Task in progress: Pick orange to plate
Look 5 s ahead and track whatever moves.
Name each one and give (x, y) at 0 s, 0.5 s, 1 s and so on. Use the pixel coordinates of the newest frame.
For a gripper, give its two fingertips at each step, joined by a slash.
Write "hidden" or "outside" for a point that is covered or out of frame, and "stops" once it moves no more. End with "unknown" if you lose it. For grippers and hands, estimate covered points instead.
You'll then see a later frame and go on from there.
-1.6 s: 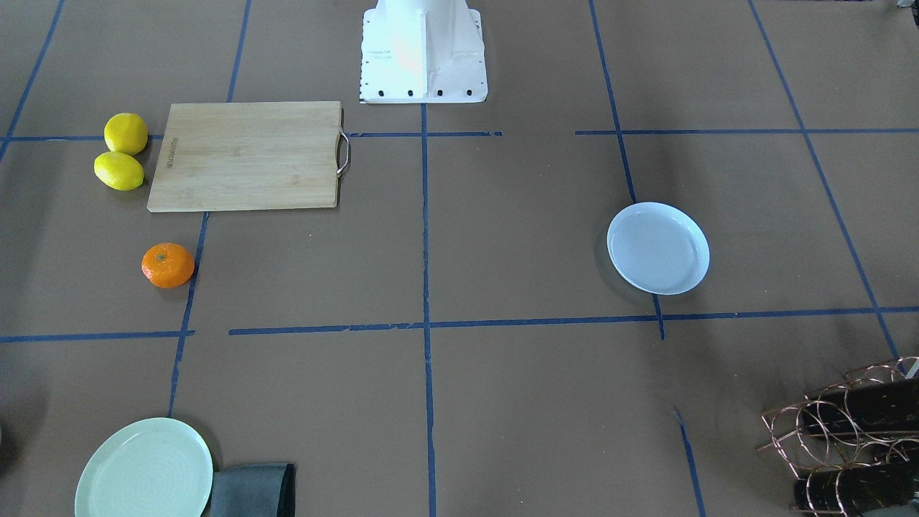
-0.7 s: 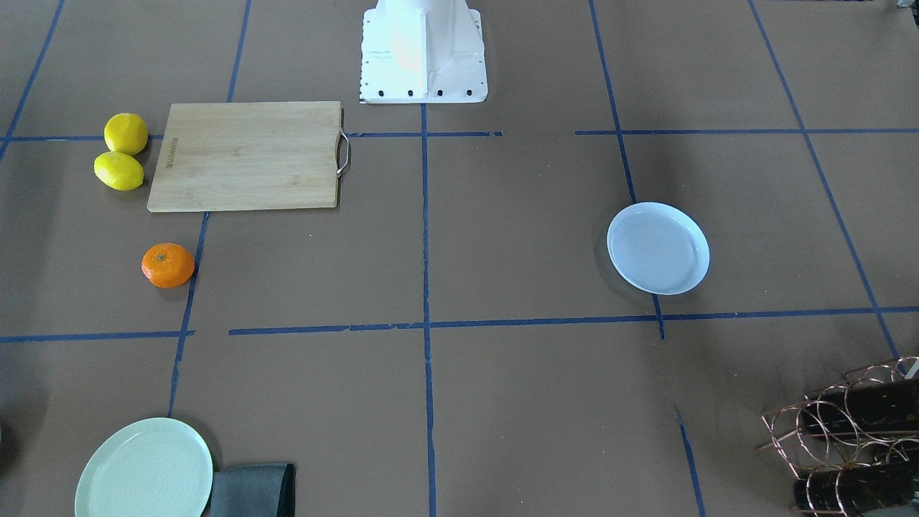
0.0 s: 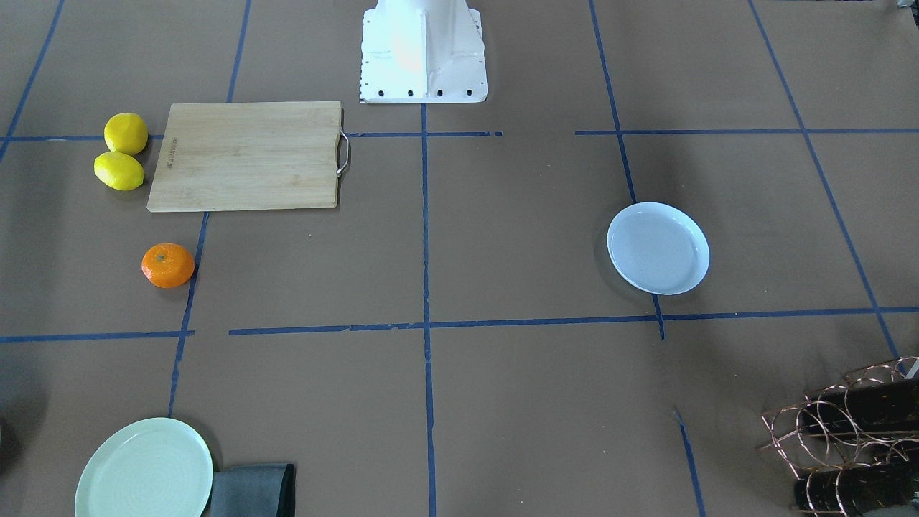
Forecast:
pale blue plate: (658, 248) (658, 248) (658, 248) (658, 248) (658, 248) (658, 248) (658, 248) (658, 248) (660, 240) (627, 243) (529, 263)
robot's left gripper: outside (891, 224)/(845, 216) (796, 223)/(756, 219) (756, 229)/(717, 229) (735, 240)/(696, 241) (722, 244)/(689, 244) (714, 244)/(688, 244) (700, 246)/(698, 246) (699, 233)/(698, 233) (697, 245)/(696, 245) (593, 261)/(592, 261)

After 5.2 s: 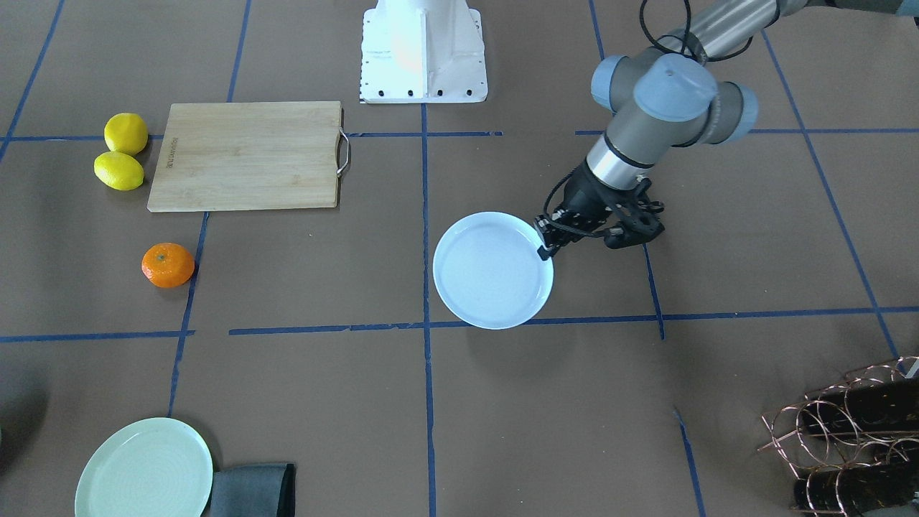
pale blue plate: (492, 270) (453, 268) (435, 267) stops
orange: (168, 264) (168, 264) (168, 264) (168, 264) (168, 264) (168, 264) (168, 264) (168, 264) (170, 264) (199, 263) (278, 261)
robot's left gripper: (546, 256)/(545, 256) (488, 250)/(487, 250) (487, 241)/(475, 244) (531, 238)/(485, 242) (587, 243)/(533, 242) (602, 241)/(547, 239) (618, 241)/(562, 241) (622, 241)/(566, 242) (621, 242)/(566, 243) (626, 242)/(571, 243) (675, 243)/(617, 242)
robot's right gripper: outside outside (13, 213)/outside (90, 236)/(27, 238) (143, 254)/(85, 258) (174, 256)/(119, 260) (187, 261)/(132, 266) (189, 263)/(135, 267) (196, 262)/(142, 266) (199, 262)/(157, 267) (259, 253)/(216, 260)

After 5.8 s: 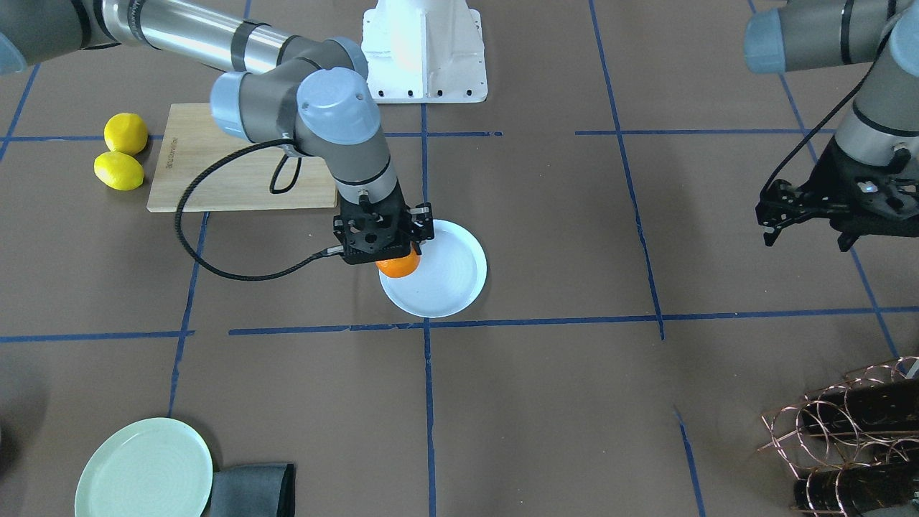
orange: (398, 257) (410, 259) (421, 261) stops
robot's left gripper: (836, 248)/(767, 242) (870, 244)/(800, 237) (883, 241)/(812, 236) outside/(870, 218) outside outside outside outside outside outside outside
robot's right gripper: (415, 249)/(374, 255) (444, 257)/(405, 263) (460, 252)/(409, 259) (395, 246)/(335, 254) (183, 260)/(112, 277) outside outside outside outside stops

